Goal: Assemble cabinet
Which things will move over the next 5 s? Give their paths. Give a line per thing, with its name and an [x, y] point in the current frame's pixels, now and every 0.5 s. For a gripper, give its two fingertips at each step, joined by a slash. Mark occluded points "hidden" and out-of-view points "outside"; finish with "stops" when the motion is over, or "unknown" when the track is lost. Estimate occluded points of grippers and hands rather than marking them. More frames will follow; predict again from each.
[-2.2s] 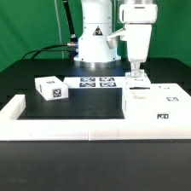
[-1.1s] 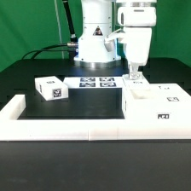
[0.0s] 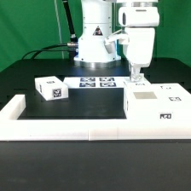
white cabinet door: [139, 84] [144, 89] [147, 92] [150, 96] [149, 96] stops
gripper: [134, 81]/[134, 80] [139, 85]/[138, 84] [141, 87]/[140, 87] [143, 91]/[142, 91] [144, 93]/[142, 91] [146, 92]/[141, 86] [141, 76]/[139, 71] [140, 66]/[145, 64] [137, 67]/[150, 64] [132, 72]/[157, 68] [134, 73]/[166, 70]

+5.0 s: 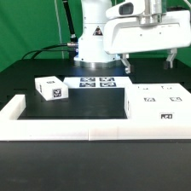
white cabinet door: [148, 97] [148, 97] [148, 97] [148, 97] [148, 97] [148, 97] [148, 97] [147, 96] [145, 95] [145, 93] [144, 88]
white cabinet door: [174, 96] [174, 96] [174, 96] [174, 96] [174, 96] [174, 96] [174, 96] [173, 96] [170, 95] [170, 93] [170, 88]
white cabinet body: [160, 103] [160, 103] [160, 103] [160, 103] [160, 103] [160, 103] [160, 103] [159, 103] [157, 102] [157, 99] [156, 94]
gripper: [134, 73]/[166, 70] [132, 85]/[164, 82] [131, 87]/[164, 84] [131, 101]/[163, 97] [132, 102]/[163, 99] [126, 103]/[160, 100] [130, 104]/[164, 101] [141, 103]/[160, 101] [148, 103]/[148, 103] [147, 103]/[147, 103] [148, 86]/[148, 86]

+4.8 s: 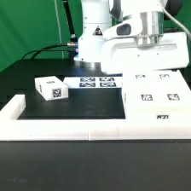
white cabinet door: [145, 90] [144, 85] [144, 84] [143, 84] [144, 83] [145, 82] [145, 83] [150, 93] [151, 95] stops
white cabinet door: [170, 90] [170, 85] [170, 83] [170, 83] [171, 83] [172, 82] [173, 82] [181, 93] [183, 95] stops
white cabinet body: [156, 96] [155, 90] [155, 87] [155, 87] [156, 85] [157, 83] [159, 83] [163, 89] [164, 91] stops
gripper: [147, 93]/[147, 93] [147, 74]/[147, 74] [148, 64]/[148, 64] [147, 65]/[147, 65] [148, 58]/[148, 58] [152, 52]/[152, 52] [153, 51]/[153, 51] [154, 45]/[154, 45] [152, 47]/[157, 47] [137, 49]/[170, 46] [90, 58]/[124, 53]

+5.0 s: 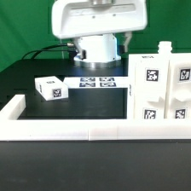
white cabinet top block: [51, 88] [51, 88] [51, 88] [51, 88] [51, 88] [51, 88] [51, 88] [53, 88] [62, 76] [73, 62] [96, 43]
gripper: [90, 58]/[124, 53] [79, 60]/[112, 55] [63, 66]/[94, 61] [45, 74]/[75, 69] [38, 78]/[67, 73] [36, 83]/[64, 79] [35, 90]/[63, 85] [39, 89]/[59, 86] [41, 85]/[60, 81] [59, 63]/[80, 60] [83, 42]/[108, 40]

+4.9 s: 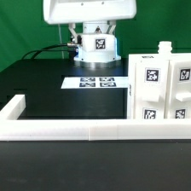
white cabinet top block: [95, 43] [99, 41] [115, 36] [141, 26] [158, 25] [164, 31] [168, 36] [168, 39] [168, 41] [168, 40] [166, 40]
gripper: [80, 44]/[103, 42] [85, 42]/[110, 40] [98, 38]/[124, 35] [126, 26]/[154, 24] [134, 28]/[161, 25] [143, 36]/[171, 34] [148, 38]/[175, 35] [149, 44]/[176, 40] [148, 45]/[175, 42] [148, 45]/[175, 42] [148, 45]/[178, 42]

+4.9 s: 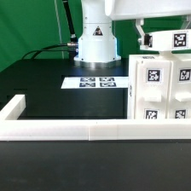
white cabinet door: [152, 96] [151, 96] [150, 96] [151, 95] [152, 94] [153, 93] [153, 92] [151, 93] [150, 94] stops
white cabinet door: [183, 96] [181, 96] [180, 96] [182, 95] [183, 94] [183, 94] [183, 93] [181, 94] [180, 94] stops
white cabinet top block: [167, 40] [163, 41] [162, 41] [163, 42] [165, 42] [167, 41] [168, 40] [165, 41] [163, 42] [161, 42] [161, 42]
gripper: [148, 45]/[177, 42] [149, 44]/[181, 43] [153, 44]/[184, 43] [161, 43]/[187, 44] [166, 43]/[185, 44] [173, 42]/[181, 45] [179, 41]/[180, 44] [180, 32]/[183, 35] [179, 30]/[189, 31] [172, 29]/outside [168, 31]/outside

